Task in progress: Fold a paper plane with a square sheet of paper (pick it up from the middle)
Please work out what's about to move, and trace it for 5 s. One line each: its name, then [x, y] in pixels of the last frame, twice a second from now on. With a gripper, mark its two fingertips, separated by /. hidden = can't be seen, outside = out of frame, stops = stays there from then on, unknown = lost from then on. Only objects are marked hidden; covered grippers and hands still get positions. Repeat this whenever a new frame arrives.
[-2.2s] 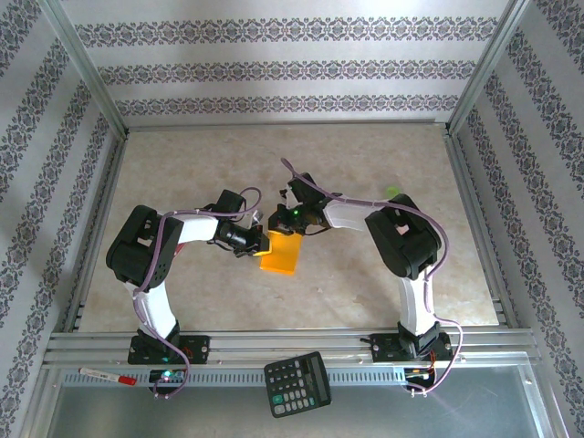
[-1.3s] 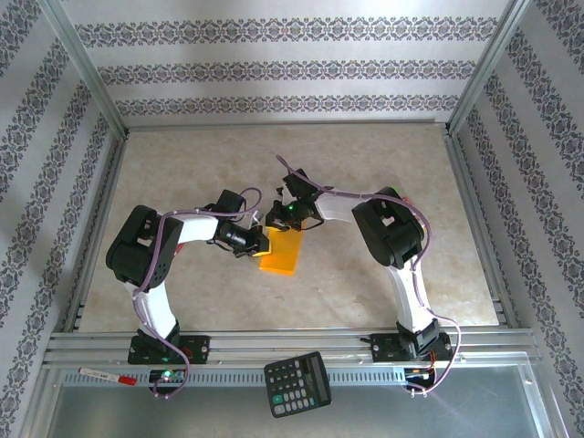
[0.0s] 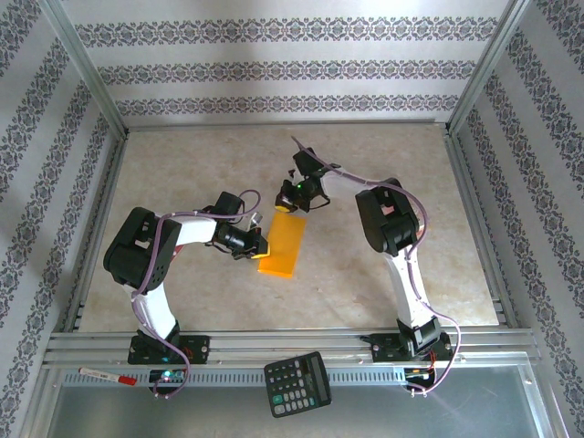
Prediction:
robot's left gripper: [268, 255]/[268, 255] [268, 255]/[269, 255] [268, 255]/[269, 255] [267, 254]/[271, 252] [270, 239]/[271, 239] [270, 242]/[271, 242] [266, 252]/[266, 252] [265, 264]/[265, 263] [263, 274]/[264, 274] [259, 285]/[260, 285] [255, 263]/[261, 260]
robot's right gripper: [279, 207]/[279, 207] [284, 207]/[284, 207] [269, 225]/[269, 225] [271, 228]/[271, 228] [271, 228]/[271, 228] [271, 228]/[271, 228] [271, 228]/[271, 228] [271, 230]/[271, 230] [270, 231]/[270, 231] [270, 231]/[270, 231] [274, 239]/[276, 240]

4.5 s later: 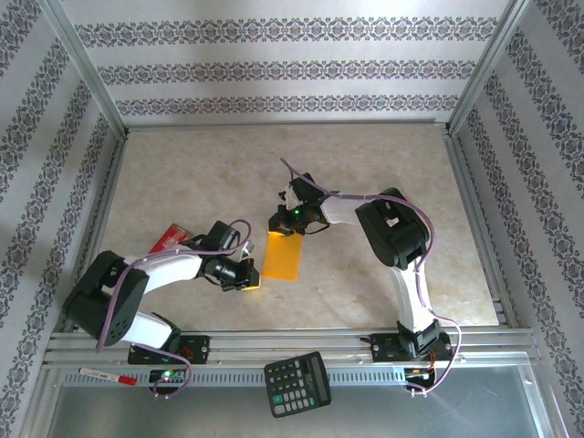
robot's left gripper: [259, 286]/[260, 285] [254, 263]/[260, 260] [278, 242]/[279, 242] [276, 237]/[276, 237] [276, 237]/[277, 237] [276, 242]/[276, 242] stops
robot's right gripper: [270, 231]/[270, 231] [273, 239]/[276, 240] [311, 240]/[325, 240] [298, 260]/[319, 258] [305, 267]/[316, 267] [302, 270]/[302, 270] [301, 269]/[301, 269] [299, 269]/[299, 269] [295, 266]/[305, 267] [291, 271]/[300, 272] [286, 268]/[296, 269]

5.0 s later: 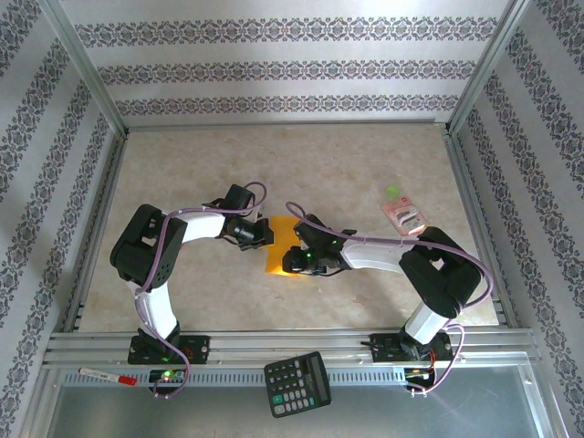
orange folded paper: [285, 245] [285, 246] [286, 246] [286, 246] [286, 246] [286, 247] [287, 247] [287, 249] [288, 253] [289, 257] [290, 259]
robot's left gripper: [273, 244]/[274, 244] [273, 244]/[274, 244] [273, 244]/[274, 244] [273, 244]/[274, 244] [273, 244]/[274, 244] [270, 245]/[285, 248] [283, 260]/[299, 277] [290, 261]/[293, 265] [293, 266]/[294, 266] [297, 274]/[297, 274] [291, 267]/[292, 268]
robot's right gripper: [286, 268]/[296, 269] [281, 263]/[291, 265] [283, 253]/[296, 256] [286, 242]/[296, 245] [294, 241]/[295, 241] [296, 242]/[296, 242] [295, 243]/[295, 243] [296, 245]/[296, 245] [300, 238]/[306, 243] [290, 230]/[294, 232] [292, 238]/[296, 240]

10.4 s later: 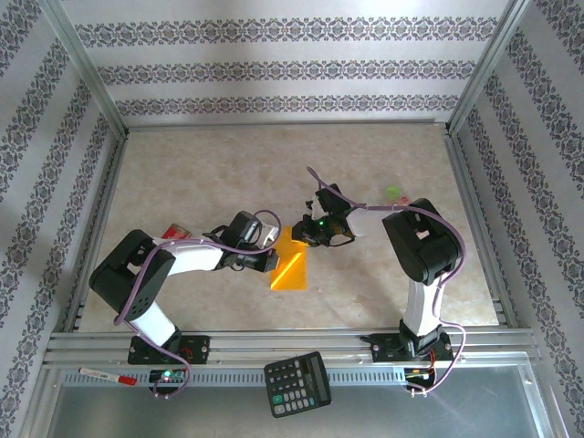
robot's right gripper: [292, 240]/[295, 241] [292, 240]/[295, 241] [291, 240]/[295, 241] [291, 240]/[295, 241] [291, 240]/[295, 242] [291, 238]/[296, 241] [290, 250]/[293, 251] [272, 280]/[273, 280] stops

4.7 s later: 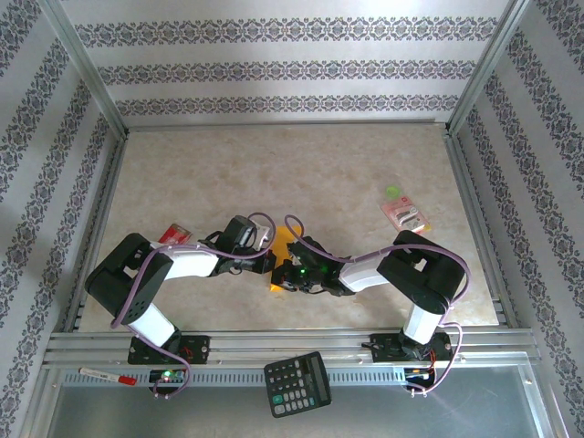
robot's right gripper: [271, 281]/[271, 281] [270, 282]/[271, 282] [268, 285]/[268, 285] [273, 283]/[273, 283] [273, 276]/[273, 277] [280, 279]/[280, 279] [295, 237]/[296, 238] [292, 234]/[292, 234] stops

